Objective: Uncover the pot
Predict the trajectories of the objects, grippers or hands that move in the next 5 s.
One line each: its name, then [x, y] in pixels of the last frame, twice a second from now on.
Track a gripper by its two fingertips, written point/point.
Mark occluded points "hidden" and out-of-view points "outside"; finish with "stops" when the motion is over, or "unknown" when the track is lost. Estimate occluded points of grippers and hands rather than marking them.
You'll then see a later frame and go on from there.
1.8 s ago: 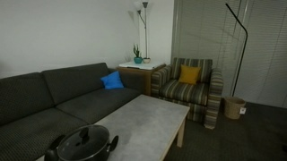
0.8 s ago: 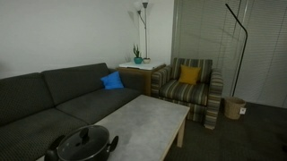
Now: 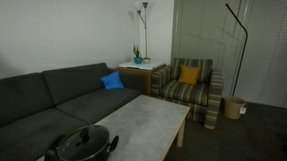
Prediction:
gripper: outside outside outside [18, 39]/outside [47, 63]/[27, 59] [50, 72]/[30, 67] [51, 73]/[30, 69] [59, 87]/[36, 85] [65, 100]/[42, 98] [69, 112]/[47, 110] [78, 107]/[58, 107]

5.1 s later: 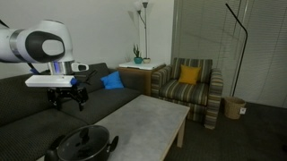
glass pot lid with black knob: [84, 142] [84, 142] [84, 142] [84, 142] [84, 142] [84, 142] [84, 142] [84, 141] [82, 137] [81, 132] [91, 139]
gripper: [82, 109]/[62, 110] [91, 120]/[72, 119] [92, 125]/[75, 124] [91, 133]/[74, 132] [91, 137]/[78, 135] [89, 135]/[82, 135] [89, 135]/[82, 135] [89, 135]/[82, 134] [89, 131]/[82, 131] [87, 124]/[80, 124] [98, 129]/[91, 128]

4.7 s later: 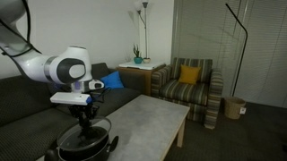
glass pot lid with black knob: [84, 133] [97, 147] [99, 159] [92, 159] [93, 159] [99, 159] [103, 159] [105, 159] [106, 159] stops
black two-handled pot: [83, 149] [83, 149] [83, 149] [83, 149] [83, 149] [83, 149] [83, 149] [81, 146] [79, 144] stops
gripper: [90, 125]/[83, 124] [105, 135]/[98, 134] [105, 159]/[98, 155] outside outside outside outside outside/[108, 158] outside/[107, 159] outside outside

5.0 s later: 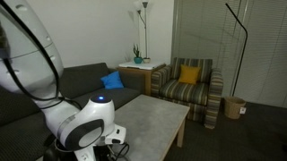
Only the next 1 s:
gripper: outside [109, 146]/[98, 134] [102, 128]/[90, 117]

